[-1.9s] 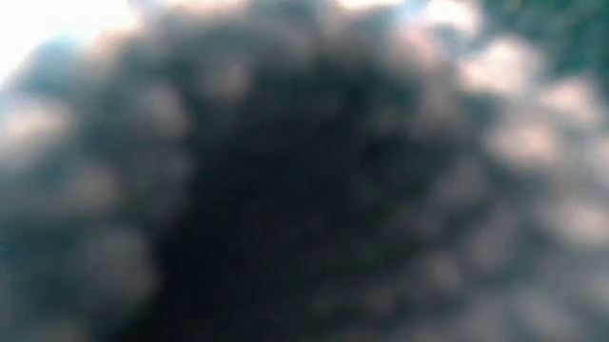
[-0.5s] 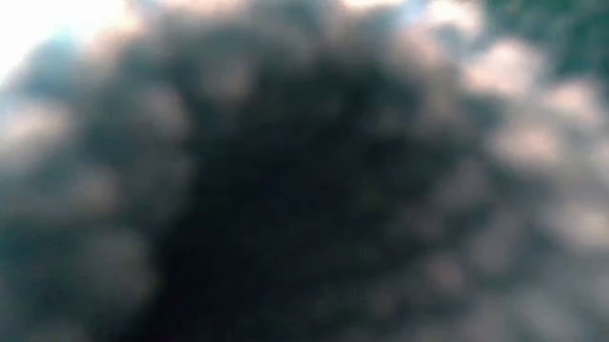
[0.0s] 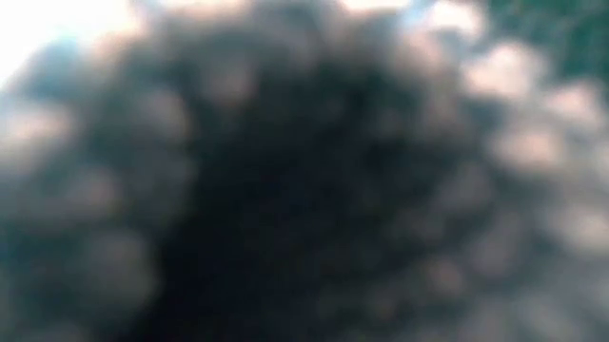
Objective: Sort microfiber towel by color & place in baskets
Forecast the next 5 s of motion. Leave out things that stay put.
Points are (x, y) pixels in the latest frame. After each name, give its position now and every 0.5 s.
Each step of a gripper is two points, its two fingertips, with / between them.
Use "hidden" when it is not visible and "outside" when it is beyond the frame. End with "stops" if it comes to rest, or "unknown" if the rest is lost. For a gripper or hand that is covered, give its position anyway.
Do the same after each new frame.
robot's right gripper: outside (446, 0)/(446, 0) (443, 37)/(443, 37) (425, 90)/(425, 90) (431, 146)/(431, 146) (443, 187)/(443, 187) (444, 217)/(445, 216) (443, 194)/(448, 194) (442, 134)/(455, 141) (457, 63)/(454, 90) (482, 10)/(461, 52)

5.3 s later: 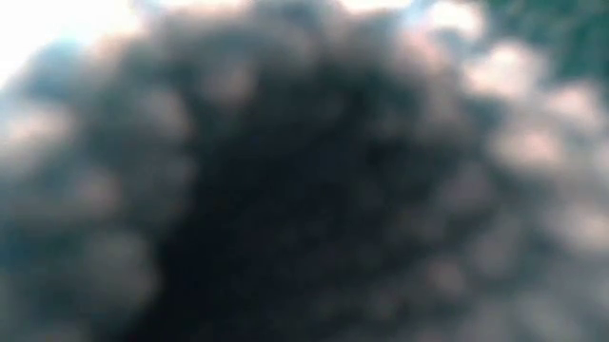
gray microfiber towel: (303, 184) (303, 184) (303, 184) (303, 185) (307, 194) (308, 196) (304, 186) stops
robot's right gripper: (489, 15)/(462, 60) (579, 13)/(515, 75) outside/(589, 137) outside outside outside (552, 44)/(552, 44) (544, 23)/(544, 23) (536, 6)/(536, 6) outside outside

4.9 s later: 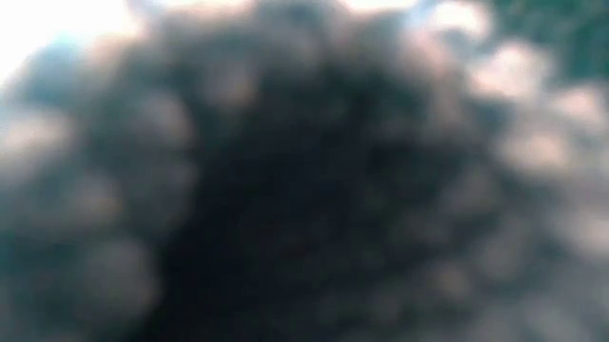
robot's left gripper: (292, 80)/(277, 68) (298, 79)/(287, 68) (302, 75)/(292, 63) (317, 53)/(312, 37) (411, 46)/(426, 29) (492, 69)/(516, 49) (522, 59)/(534, 48) (501, 111)/(501, 111) (469, 152)/(469, 152) (463, 154)/(465, 155) (462, 158)/(464, 159)
robot's right gripper: outside outside (558, 51)/(557, 51) (560, 58)/(559, 58) (546, 48)/(546, 48) (538, 46)/(538, 46) (536, 49)/(534, 49) (524, 24)/(514, 26) (531, 10)/(512, 23) (500, 47)/(489, 60) (497, 125)/(491, 123)

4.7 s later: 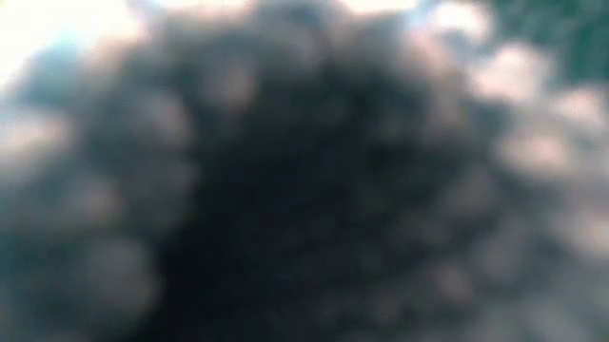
robot's left gripper: (463, 155)/(465, 156) (462, 158)/(464, 159) (455, 113)/(462, 117) (401, 46)/(402, 45) (269, 19)/(261, 8) (222, 68)/(201, 62) (222, 144)/(197, 146) (249, 181)/(237, 191) (264, 225)/(254, 234) (259, 240)/(259, 241) (298, 135)/(298, 135)
robot's right gripper: (506, 101)/(500, 104) (487, 141)/(482, 138) (510, 193)/(505, 188) (526, 217)/(522, 213) (506, 173)/(502, 174) (475, 69)/(471, 80) (463, 3)/(454, 20) outside/(451, 12) (458, 5)/(445, 22) outside/(441, 16) outside/(408, 17)

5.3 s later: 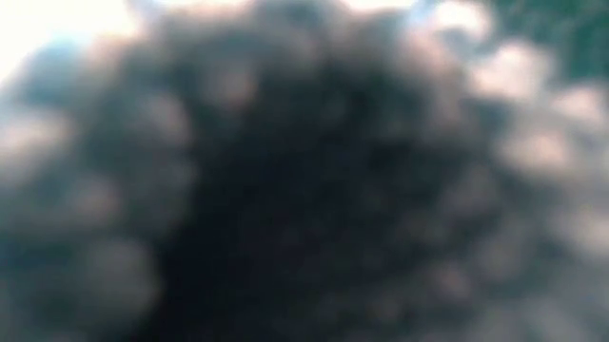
robot's left gripper: (312, 80)/(312, 80) outside outside outside outside outside outside stops
robot's right gripper: outside/(362, 20) (341, 40)/(341, 58) (330, 48)/(330, 64) (341, 58)/(341, 58) (374, 13)/(374, 13) (475, 50)/(475, 50) (525, 106)/(525, 106) (525, 112)/(525, 112) (522, 114)/(522, 114) (545, 187)/(545, 187) (567, 229)/(567, 229)

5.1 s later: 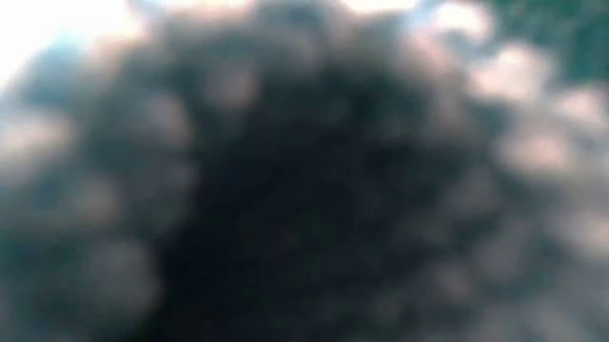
robot's right gripper: (561, 223)/(560, 221) (528, 152)/(526, 152) (514, 112)/(513, 116) (519, 102)/(517, 107) (517, 189)/(517, 189) (509, 174)/(509, 174) (470, 50)/(467, 58) outside outside/(486, 34) outside/(598, 73) outside/(550, 140)

